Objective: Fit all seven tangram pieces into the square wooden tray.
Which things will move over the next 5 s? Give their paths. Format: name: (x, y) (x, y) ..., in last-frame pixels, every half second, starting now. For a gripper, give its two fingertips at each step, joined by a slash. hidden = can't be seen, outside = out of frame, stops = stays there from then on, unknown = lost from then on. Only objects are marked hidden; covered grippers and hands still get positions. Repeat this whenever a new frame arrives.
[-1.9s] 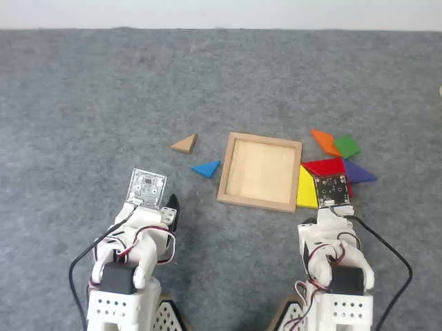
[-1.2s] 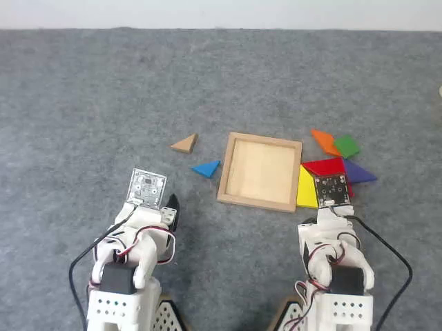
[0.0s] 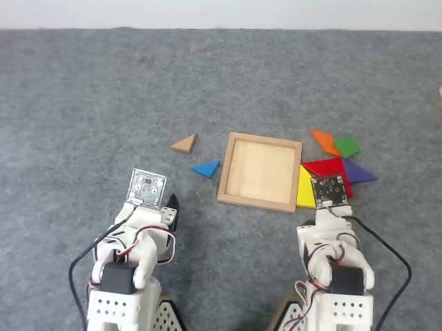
red large triangle: (332, 172) (332, 172) (332, 172) (332, 172) (332, 172) (337, 173) (350, 185) (358, 200) stops
purple medium triangle: (356, 173) (356, 173) (356, 173) hidden hidden hidden hidden (373, 181) hidden hidden hidden
right gripper: (320, 201)/(325, 201) (351, 205)/(356, 205) (353, 178)/(361, 172) (348, 172)/(359, 161) (337, 180)/(351, 163) (332, 183)/(347, 163) (345, 179)/(360, 163) (361, 181)/(378, 169) (356, 187)/(376, 177) (350, 194)/(374, 185) (346, 198)/(372, 190)

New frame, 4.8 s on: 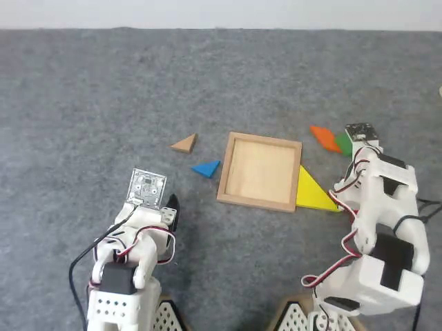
red large triangle: (358, 200) (358, 200) (358, 200) (354, 200) (351, 200) (351, 200) (351, 192) (352, 180) (353, 169) (353, 164) (353, 159)
green square: (347, 144) (347, 144) (347, 144) (347, 144) (347, 144) (347, 144) (347, 144) (347, 144) (347, 143) (346, 138) (345, 133)
right gripper: (347, 198)/(372, 190) (346, 197)/(371, 190) (346, 197)/(371, 189) (347, 195)/(372, 189) (349, 187)/(373, 181) (346, 192)/(371, 185) (345, 194)/(370, 187) (348, 186)/(372, 179) (350, 179)/(372, 171) (348, 172)/(368, 161) (346, 165)/(364, 150)

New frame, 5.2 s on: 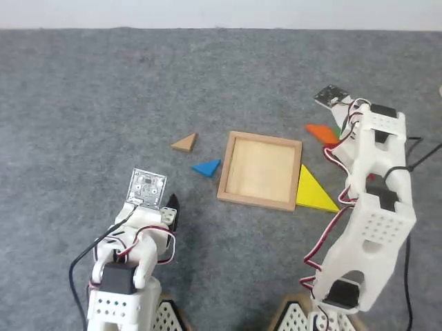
red large triangle: (352, 158) (343, 161) (334, 164) (334, 163) (338, 158) (344, 158) (359, 176) (360, 182) (354, 179) stops
right gripper: (345, 165)/(361, 150) (344, 172)/(363, 152) (347, 198)/(368, 177) (333, 179)/(352, 159) (333, 171)/(350, 152) (337, 170)/(355, 150) (352, 171)/(372, 157) (360, 181)/(382, 171) (348, 181)/(373, 173) (337, 176)/(364, 169) (336, 178)/(365, 171)

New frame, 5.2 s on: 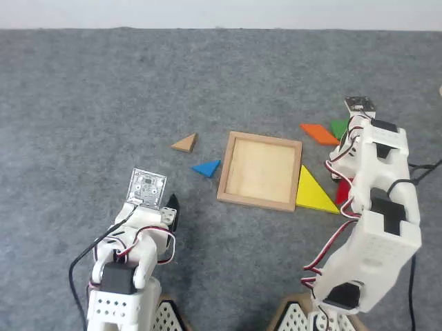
red large triangle: (353, 182) (367, 190) (367, 193) (369, 195) (375, 189) (369, 192) (364, 195) (359, 198) (357, 204) (360, 214) (358, 213)
right gripper: (337, 180)/(366, 172) (352, 194)/(380, 185) (352, 197)/(379, 190) (354, 196)/(382, 192) (358, 190)/(387, 186) (352, 192)/(380, 188) (345, 195)/(374, 190) (341, 196)/(369, 192) (342, 194)/(371, 191) (355, 195)/(383, 193) (345, 205)/(375, 202)

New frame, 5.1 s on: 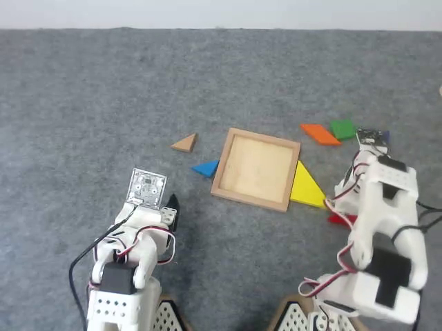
red large triangle: (358, 213) (363, 212) (369, 210) (372, 210) (372, 210) (373, 209) (373, 209) (373, 208) (373, 205) (371, 210) (370, 210)
right gripper: (343, 208)/(373, 204) (347, 206)/(376, 205) (350, 204)/(379, 206) (355, 202)/(383, 208) (361, 200)/(388, 210) (361, 199)/(388, 209) (360, 199)/(387, 210) (360, 198)/(387, 210) (360, 194)/(387, 208) (334, 175)/(367, 183) (344, 184)/(374, 196)

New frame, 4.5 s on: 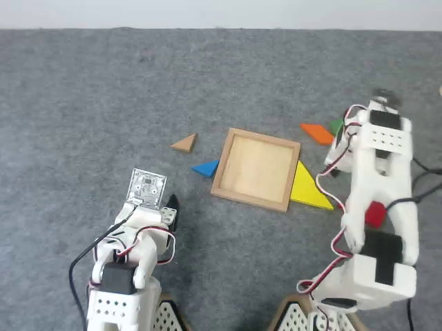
red large triangle: (371, 210) (370, 210) (370, 210) (370, 211) (371, 213) (374, 207) (375, 203) stops
right gripper: (334, 175)/(367, 183) (344, 184)/(374, 196) (354, 194)/(381, 208) (358, 201)/(382, 217) (356, 204)/(380, 223) (358, 199)/(383, 217) (361, 194)/(385, 212) (360, 194)/(384, 212) (359, 196)/(382, 214) (359, 195)/(382, 214) (361, 192)/(384, 210)

